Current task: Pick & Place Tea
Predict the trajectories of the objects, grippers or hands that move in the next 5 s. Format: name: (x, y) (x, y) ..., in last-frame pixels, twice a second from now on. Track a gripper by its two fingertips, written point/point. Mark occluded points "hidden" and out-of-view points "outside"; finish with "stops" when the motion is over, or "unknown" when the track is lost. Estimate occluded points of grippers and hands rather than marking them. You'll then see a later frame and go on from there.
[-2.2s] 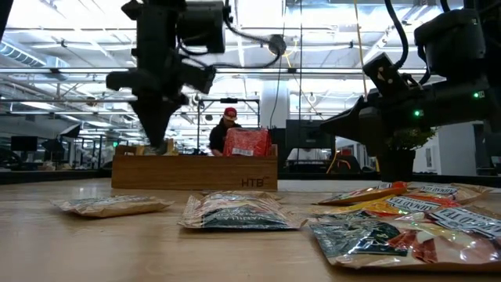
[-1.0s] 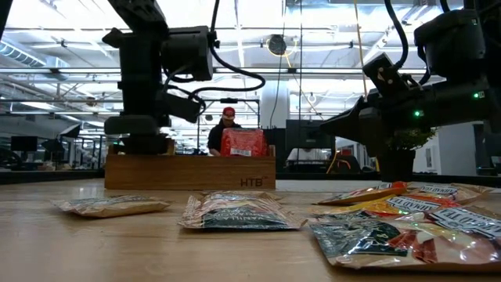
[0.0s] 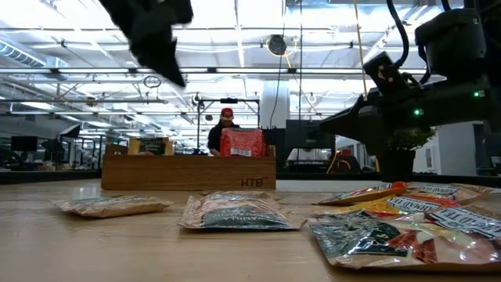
yellow tea packet: (363, 194) (363, 194) (363, 194) (363, 194) (347, 195) (325, 195) (305, 193) (303, 194) (291, 183) (269, 129) (247, 74)
robot's left gripper: (187, 91)/(187, 91) (199, 61)/(199, 60) (203, 57)/(203, 57) (202, 59)/(202, 58) (202, 59)/(202, 59) (202, 59)/(202, 59) (202, 60)/(202, 60) (199, 66)/(199, 66) (191, 86)/(191, 86) (198, 71)/(198, 71) (204, 54)/(204, 51)
robot's right gripper: (317, 129)/(318, 127) (322, 119)/(317, 112) (409, 142)/(369, 117) (403, 199)/(371, 172) (380, 197)/(358, 178) (357, 200)/(344, 188) (322, 166)/(321, 165) (317, 199)/(299, 187) (314, 215)/(299, 206) (298, 199)/(298, 198) (256, 91)/(256, 91)

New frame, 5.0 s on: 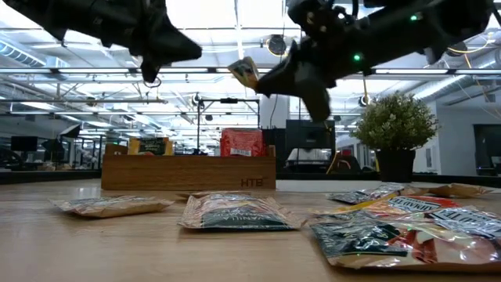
yellow tea packet: (247, 74) (241, 72) (240, 67) (240, 69) (242, 71) (215, 79) (173, 107) (143, 139) (150, 149) (151, 154) (152, 158)
robot's left gripper: (204, 54)/(204, 51) (228, 75)/(234, 55) (241, 78)/(249, 62) (241, 68)/(245, 59) (241, 69)/(244, 64) (224, 55)/(224, 55) (151, 95)/(150, 95) (144, 130)/(144, 130) (152, 141)/(151, 141) (154, 148)/(152, 150) (156, 143)/(153, 146)
robot's right gripper: (256, 91)/(256, 91) (249, 86)/(249, 86) (245, 81)/(245, 81) (246, 84)/(246, 84) (247, 84)/(247, 84) (244, 91)/(245, 89) (243, 91)/(246, 88) (253, 117)/(255, 112) (257, 120)/(259, 115) stops

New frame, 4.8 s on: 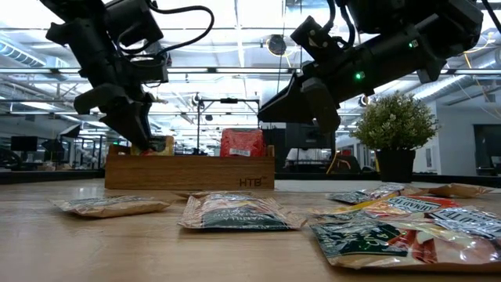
yellow tea packet: (387, 208) (387, 208) (387, 208) (387, 208) (387, 208) (322, 171) (262, 101) (246, 78) (241, 75) (240, 70) (164, 92)
robot's left gripper: (155, 147)/(151, 150) (163, 120)/(161, 123) (191, 62)/(192, 56) (191, 63)/(192, 57) (191, 64)/(193, 57) (191, 64)/(193, 57) (213, 82)/(218, 72) (229, 78)/(236, 59) (229, 77)/(236, 59) (230, 59)/(230, 59) (163, 74)/(163, 74)
robot's right gripper: (257, 120)/(259, 115) (257, 121)/(259, 116) (358, 158)/(342, 150) (441, 227)/(400, 201) (433, 242)/(385, 207) (359, 202)/(358, 201) (268, 91)/(268, 91) (261, 91)/(261, 91) (255, 87)/(255, 87) (254, 85)/(254, 84) (262, 106)/(264, 103)

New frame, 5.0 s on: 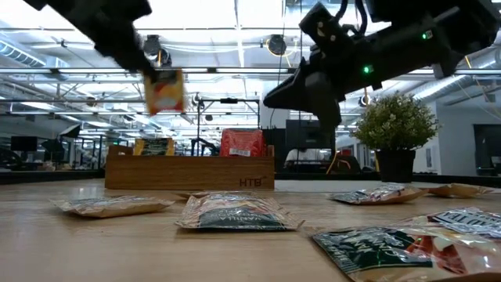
yellow tea packet: (164, 92) (153, 129) (149, 150) (148, 155) stops
beige tea packet: (452, 191) (452, 191) (452, 191) (452, 191) (452, 191) (452, 191) (452, 191) (452, 191) (452, 191) (452, 191) (438, 189)
robot's left gripper: (163, 74)/(163, 74) (145, 115)/(145, 115) (151, 141)/(151, 141) (155, 136)/(153, 137) (164, 102)/(165, 103) (164, 26)/(166, 19) (167, 30)/(166, 20) (167, 39)/(167, 31) stops
robot's right gripper: (262, 106)/(264, 103) (261, 108)/(262, 106) (261, 109)/(262, 108) (262, 111)/(263, 109) (262, 113)/(263, 111) (266, 107)/(266, 105) (320, 60)/(320, 60) outside/(416, 2) (465, 155)/(426, 140) (467, 199)/(439, 181) (467, 217)/(455, 210)

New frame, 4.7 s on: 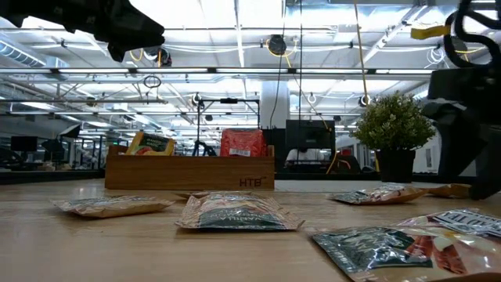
beige tea packet: (452, 191) (429, 188) (386, 120) (320, 79) (280, 81) (262, 80) (245, 78) (241, 70) (238, 67) (237, 71) (210, 137)
robot's left gripper: (167, 39)/(167, 30) (167, 39)/(167, 30) (167, 38)/(167, 30) (167, 38)/(167, 30) (170, 22)/(169, 10) (211, 44)/(212, 30) (236, 54)/(242, 33) (232, 66)/(240, 48) (235, 62)/(237, 57) (217, 33)/(217, 33) (218, 33)/(218, 32)
robot's right gripper: (469, 213)/(443, 196) (459, 213)/(457, 212) (404, 151)/(403, 150) (321, 82)/(321, 81) (278, 110)/(278, 109) (260, 94)/(260, 92) (248, 97)/(248, 95) (245, 89)/(245, 87) (241, 83)/(241, 82) (242, 76)/(244, 71) (233, 90)/(234, 90)

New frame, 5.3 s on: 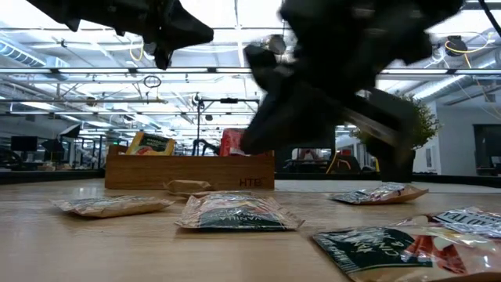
beige tea packet: (189, 188) (189, 188) (189, 188) (187, 188) (192, 163) (210, 108) (211, 75) (207, 64) (204, 74) (202, 107) (202, 129)
robot's left gripper: (216, 36)/(216, 32) (213, 50)/(214, 44) (213, 50)/(214, 45) (213, 50)/(214, 45) (212, 51)/(214, 45) (213, 50)/(215, 33) (209, 65)/(217, 39) (208, 69)/(214, 49) (211, 55)/(211, 55) (199, 90)/(199, 90) (205, 136)/(205, 136)
robot's right gripper: (239, 152)/(239, 152) (200, 146)/(196, 135) (194, 172)/(192, 161) (192, 202)/(190, 191) (197, 190)/(196, 189) (218, 110)/(218, 108) (220, 84)/(219, 83) (212, 74)/(212, 73) (210, 73)/(210, 72) (211, 103)/(218, 89) (215, 111)/(220, 97)

